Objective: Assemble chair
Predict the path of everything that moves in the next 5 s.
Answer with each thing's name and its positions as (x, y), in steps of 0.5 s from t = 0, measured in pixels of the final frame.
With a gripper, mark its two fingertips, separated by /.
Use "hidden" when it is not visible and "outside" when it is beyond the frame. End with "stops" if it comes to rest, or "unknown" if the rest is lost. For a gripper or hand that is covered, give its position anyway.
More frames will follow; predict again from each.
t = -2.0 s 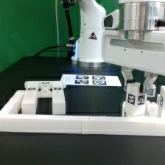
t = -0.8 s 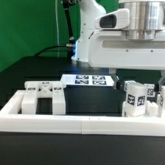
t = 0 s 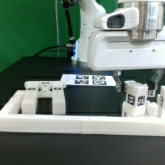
gripper: (122, 91)/(151, 89) (130, 90)/(143, 90) (129, 90)/(143, 91) (131, 90)/(144, 92) (133, 89)/(145, 92) (124, 88)/(154, 93) (122, 90)/(154, 91) (122, 91)/(152, 90) (130, 91)/(143, 90) (130, 91)/(144, 91) (133, 91)/(146, 93)

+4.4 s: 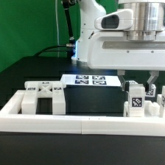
gripper: (129, 91)/(144, 91) (132, 91)/(146, 93) (133, 91)/(145, 93) (124, 89)/(155, 93) (121, 91)/(152, 92) (122, 93)/(148, 90) (127, 92)/(141, 91) (128, 91)/(141, 91) (128, 91)/(142, 92) (131, 91)/(143, 93) (122, 89)/(153, 93)

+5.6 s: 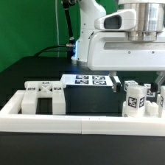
white chair leg: (136, 102) (136, 102) (136, 101) (136, 101) (134, 100) (133, 99) stops
gripper: (120, 91)/(152, 91) (122, 93)/(148, 91) (129, 92)/(141, 91) (128, 91)/(142, 92) (127, 89)/(141, 91) (120, 85)/(151, 89) (119, 81)/(150, 83) (119, 81)/(151, 83) (118, 84)/(149, 86) (114, 96)/(143, 98) (115, 102)/(144, 105)

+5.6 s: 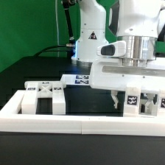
white chair leg: (133, 99) (133, 99) (132, 90) (129, 74) (125, 76) (120, 79) (118, 87) (114, 96) (107, 99) stops
white chair seat: (145, 110) (145, 110) (145, 103) (142, 90) (138, 88) (132, 85) (129, 84) (126, 85) (128, 86) stops
gripper: (123, 110)/(140, 112) (124, 110)/(126, 111) (124, 102)/(125, 102) (120, 85)/(122, 86) (115, 83)/(117, 83) (110, 78)/(112, 78) (109, 77)/(110, 77) (105, 81)/(106, 81) (97, 81)/(113, 83) (90, 82)/(115, 84) (86, 78)/(111, 80)

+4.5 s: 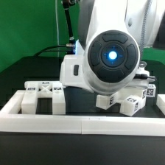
gripper: (90, 82)/(115, 84) (86, 78)/(111, 80) (79, 81)/(106, 82) (77, 83)/(106, 85) (67, 81)/(95, 80) (63, 82)/(91, 81) (51, 89)/(77, 88) (50, 91)/(76, 90) (48, 101)/(73, 100) (48, 104)/(73, 102) (54, 104)/(68, 103)

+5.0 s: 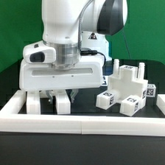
white chair backrest: (47, 96) (48, 96) (51, 84) (54, 71) (57, 68) (68, 59) (89, 49) (105, 50) (115, 52) (120, 51) (122, 52)
gripper: (54, 104)/(68, 103) (55, 104)/(66, 103) (60, 90)/(71, 89) (64, 75)/(76, 74) (63, 75)/(75, 75) (68, 65)/(79, 67) (89, 54)/(99, 55) (105, 55)/(116, 56) (114, 59)/(125, 60) (122, 56)/(133, 57) (123, 57)/(134, 58)

